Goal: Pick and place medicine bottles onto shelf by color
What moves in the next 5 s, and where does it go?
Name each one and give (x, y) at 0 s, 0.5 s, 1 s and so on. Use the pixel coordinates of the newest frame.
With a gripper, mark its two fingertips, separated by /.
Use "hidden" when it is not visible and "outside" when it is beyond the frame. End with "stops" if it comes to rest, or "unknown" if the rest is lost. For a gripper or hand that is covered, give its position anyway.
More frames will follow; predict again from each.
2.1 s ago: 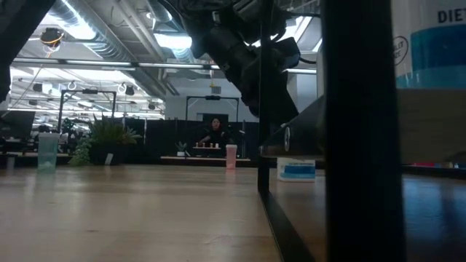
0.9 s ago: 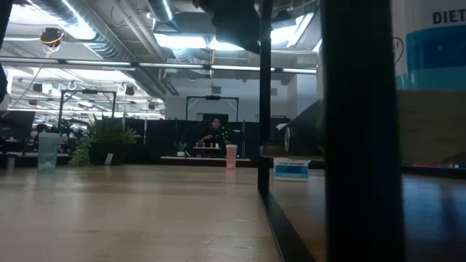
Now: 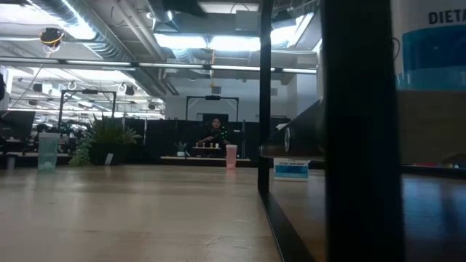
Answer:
white supplement bottle with blue label: (291, 148) (291, 148) (291, 148) (291, 148) (291, 148) (291, 148) (291, 148) (292, 148) (295, 128) (305, 81) (322, 50)
robot's left gripper: (208, 16)/(211, 0) (184, 13)/outside stops
robot's right gripper: outside outside outside (316, 35)/(305, 51) (305, 87)/(296, 98) (293, 109)/(286, 117) (294, 128)/(286, 134) (286, 130)/(282, 133) (292, 118)/(286, 122) (295, 38)/(286, 53) (334, 7)/(315, 27)

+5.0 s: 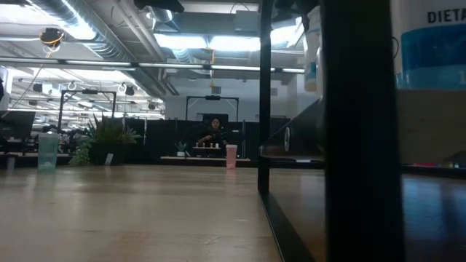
white supplement bottle with blue label: (322, 50) (315, 52) (313, 55) (323, 82) (325, 91) stops
robot's left gripper: (183, 11)/outside (183, 11)/outside (184, 10)/outside (184, 9)/outside (184, 9)/outside (184, 9)/outside (184, 9)/outside (184, 9)/outside (181, 12)/outside (167, 26)/(166, 10) (118, 56)/(126, 46)
robot's right gripper: (334, 7)/(315, 27) (326, 3)/(308, 27) (323, 3)/(306, 30) (334, 40)/(315, 60) (337, 50)/(317, 68) (343, 45)/(318, 68) (343, 43)/(317, 69) (333, 21)/(308, 51) outside/(303, 24) outside outside

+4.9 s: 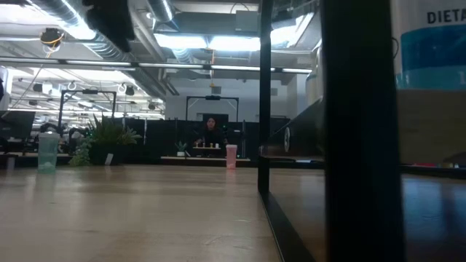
green pill bottle: (48, 152) (48, 152) (48, 152) (48, 152) (48, 152) (48, 152) (48, 152) (81, 134) (115, 116) (171, 108) (201, 127)
robot's left gripper: (130, 52)/(134, 40) (85, 86)/(100, 81) (56, 112)/(79, 113) (45, 129)/(69, 132) (39, 141)/(63, 145) (44, 141)/(65, 144) (48, 142)/(60, 144) (48, 142)/(58, 144) (99, 110)/(105, 108) (172, 101)/(177, 99) (222, 128)/(225, 128)

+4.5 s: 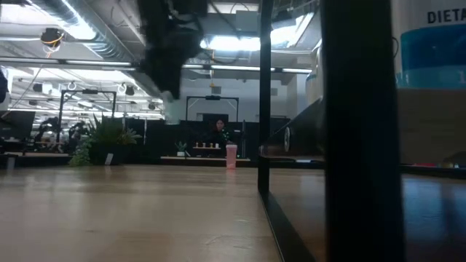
green pill bottle: (171, 108) (201, 127) (232, 146) (233, 148) (233, 153) stops
robot's left gripper: (172, 101)/(177, 99) (222, 128)/(225, 128) (233, 137)/(236, 137) (235, 139)/(239, 140) (235, 146)/(238, 147) (234, 147)/(238, 147) (234, 147)/(238, 147) (234, 147)/(239, 147) (233, 146)/(242, 147) (234, 113)/(245, 114) (209, 63)/(219, 59)

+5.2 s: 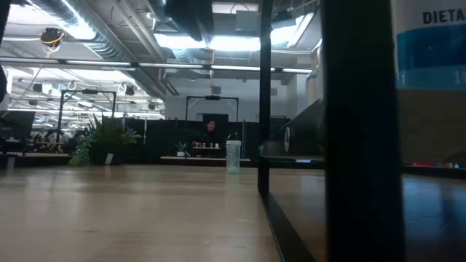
robot's left gripper: (200, 43)/(211, 34) (155, 30)/(166, 17) (135, 28)/(146, 15) (134, 21)/(145, 6) (131, 14)/(140, 1) (126, 12)/outside stops
robot's right gripper: outside outside outside (258, 5)/(254, 20) (234, 75)/(232, 83) (232, 123)/(231, 127) (233, 127)/(232, 132) (232, 130)/(231, 134) (232, 138)/(231, 141) (232, 143)/(231, 146) (233, 147)/(232, 149)

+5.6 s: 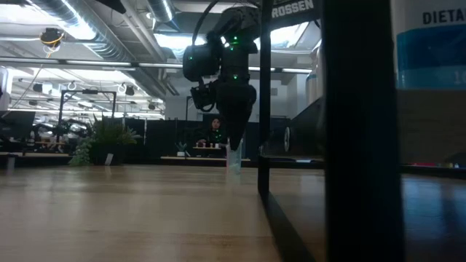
green pill bottle: (235, 155) (245, 95) (280, 15) hidden hidden hidden hidden hidden hidden hidden hidden
robot's left gripper: (126, 13)/outside (126, 12)/outside (134, 7)/outside outside outside outside outside stops
robot's right gripper: (234, 144)/(234, 146) (244, 84)/(244, 88) (272, 10)/(272, 17) outside outside outside outside outside outside outside outside

